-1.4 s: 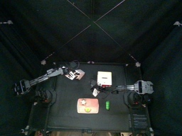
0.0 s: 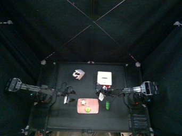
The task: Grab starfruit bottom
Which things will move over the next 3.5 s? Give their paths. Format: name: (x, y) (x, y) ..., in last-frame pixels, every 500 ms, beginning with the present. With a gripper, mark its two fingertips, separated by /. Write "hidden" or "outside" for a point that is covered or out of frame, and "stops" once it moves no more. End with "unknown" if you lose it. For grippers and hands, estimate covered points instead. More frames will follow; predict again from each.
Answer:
left gripper: (77, 95)/(75, 100) (80, 99)/(79, 105) (83, 101)/(82, 107) (85, 101)/(84, 105) stops

